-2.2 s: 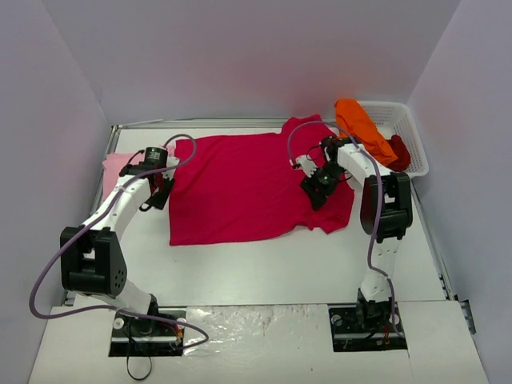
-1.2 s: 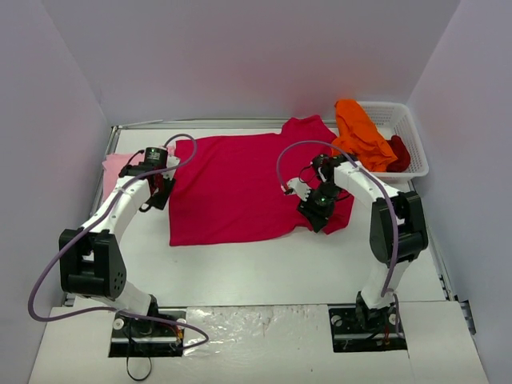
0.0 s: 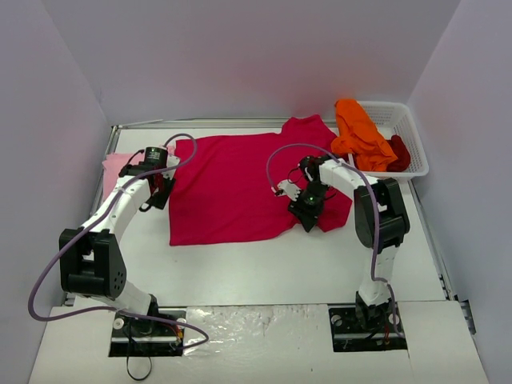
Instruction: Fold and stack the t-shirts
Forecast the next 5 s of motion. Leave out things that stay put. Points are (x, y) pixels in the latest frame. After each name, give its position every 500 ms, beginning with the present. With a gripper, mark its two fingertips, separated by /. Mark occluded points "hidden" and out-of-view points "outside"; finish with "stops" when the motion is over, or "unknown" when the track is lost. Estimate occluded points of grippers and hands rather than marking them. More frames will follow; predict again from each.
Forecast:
robot's left gripper: (144, 204)/(154, 207) (144, 204)/(154, 207) (144, 204)/(154, 207) (144, 204)/(154, 208) (144, 203)/(154, 207) (144, 203)/(154, 207) (145, 204)/(155, 208) (148, 201)/(158, 206) (160, 203)/(171, 211) (165, 226)/(173, 237) (162, 237)/(169, 250)
robot's right gripper: (306, 230)/(309, 224) (306, 226)/(308, 222) (308, 223)/(309, 222) (312, 219)/(312, 219) (313, 232)/(313, 232) (305, 246)/(305, 246) (295, 265)/(296, 259) (289, 249)/(291, 234) (334, 192)/(334, 192) (341, 208)/(356, 199) (349, 206)/(365, 199)

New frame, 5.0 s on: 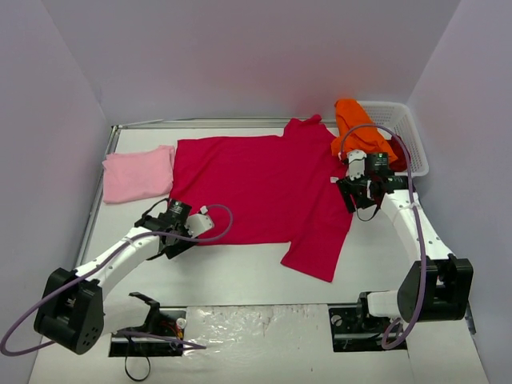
robot's left gripper: (162, 237)/(169, 250) (165, 241)/(171, 253) (168, 241)/(170, 246) (168, 243)/(168, 243) (174, 237)/(174, 237) (180, 238)/(180, 238) stops
robot's right gripper: (349, 206)/(365, 199) (349, 206)/(365, 199) (349, 206)/(365, 200) (349, 206)/(364, 200) (329, 216)/(339, 205) (336, 249)/(338, 233) (340, 264)/(339, 248) (326, 280)/(323, 264) (323, 283)/(323, 268) (321, 283)/(322, 271) (322, 280)/(324, 273)

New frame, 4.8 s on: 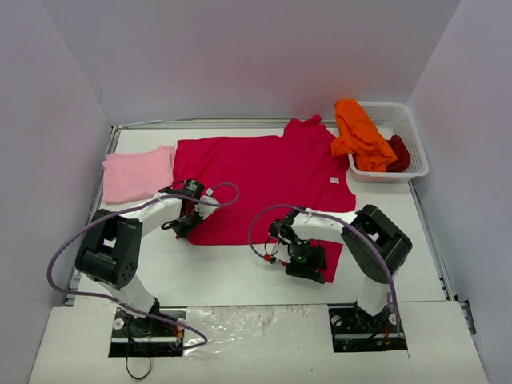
crimson t-shirt: (263, 194) (263, 194) (264, 193) (264, 192) (264, 193) (264, 195) (264, 195) (263, 191) (263, 187) (263, 183) (262, 180)
robot's left gripper: (179, 237)/(179, 237) (179, 237)/(179, 237) (180, 236)/(180, 236) (178, 235)/(178, 235) (174, 239)/(174, 239) (170, 246)/(170, 246) (166, 245)/(166, 245) (164, 244)/(164, 244) (164, 236)/(164, 236) (163, 227)/(163, 227) (163, 217)/(163, 217)
robot's right gripper: (322, 282)/(324, 273) (324, 276)/(324, 275) (314, 265)/(314, 265) (322, 256)/(322, 256) (329, 263)/(329, 263) (333, 264)/(333, 264) (336, 256)/(336, 256) (342, 229)/(342, 229) (337, 212)/(337, 212) (337, 197)/(337, 197) (334, 187)/(334, 187)

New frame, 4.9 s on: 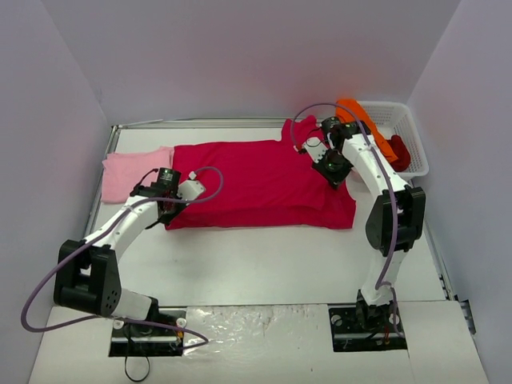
robot's left gripper: (163, 219)/(163, 219) (165, 214)/(165, 214) (167, 208)/(167, 208) (164, 204)/(167, 207) (157, 188)/(165, 195) (152, 204)/(160, 211) (152, 209)/(161, 215) (152, 209)/(161, 215) (152, 210)/(161, 217) (152, 212)/(161, 218) (156, 214)/(165, 221)
robot's right gripper: (335, 189)/(335, 189) (331, 180)/(331, 180) (330, 177)/(330, 177) (327, 176)/(327, 175) (324, 168)/(328, 164) (329, 181)/(329, 181) (321, 195)/(321, 195) (317, 192)/(317, 192) (306, 181)/(306, 181) (297, 171)/(297, 171) (321, 176)/(325, 173)

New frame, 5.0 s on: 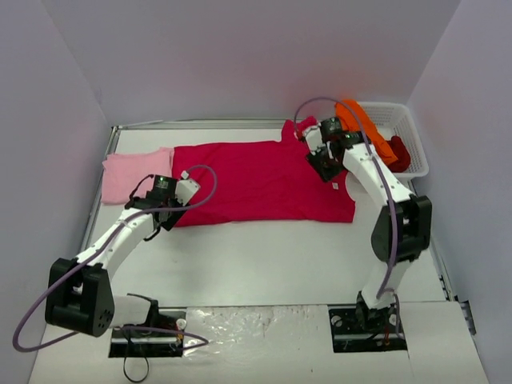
crimson t-shirt: (262, 178) (262, 178) (262, 178) (262, 178) (262, 178) (262, 178) (262, 178) (262, 180) (263, 183) (265, 187) (266, 193)
robot's left gripper: (156, 214)/(165, 222) (163, 222)/(171, 230) (167, 227)/(173, 236) (168, 223)/(168, 223) (168, 224)/(168, 224) (167, 224)/(167, 224) (167, 224)/(167, 224) (165, 227)/(165, 227) (162, 226)/(162, 226) (160, 229)/(160, 229) (156, 233)/(156, 233)
robot's right gripper: (324, 179)/(328, 175) (338, 203)/(345, 197) (338, 205)/(346, 200) (338, 208)/(346, 203) (343, 223)/(355, 215) (345, 225)/(355, 220) (343, 223)/(349, 220) (349, 222)/(349, 222) (356, 222)/(356, 222) (361, 222)/(361, 222) (365, 226)/(365, 226)

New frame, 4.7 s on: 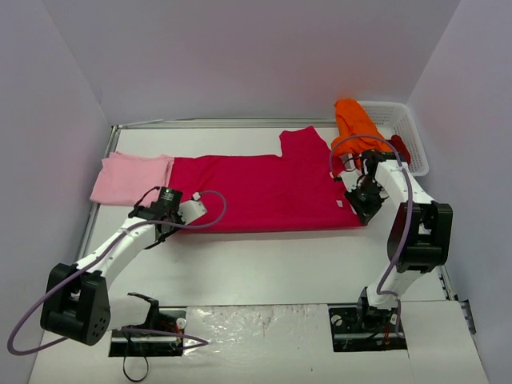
crimson t-shirt: (266, 190) (267, 196) (266, 201) (263, 205) (261, 209) stops
robot's left gripper: (158, 230)/(158, 230) (155, 236)/(155, 236) (153, 242)/(153, 242) (148, 241)/(151, 248) (150, 199)/(157, 206) (169, 177)/(170, 178) (144, 177)/(144, 177) (149, 187)/(149, 187) (153, 181)/(153, 181) (153, 175)/(153, 175) (150, 174)/(150, 174)
robot's right gripper: (363, 224)/(363, 224) (366, 227)/(366, 227) (368, 233)/(368, 233) (369, 236)/(374, 231) (359, 192)/(365, 187) (346, 190)/(351, 186) (345, 193)/(350, 190) (345, 198)/(350, 195) stops

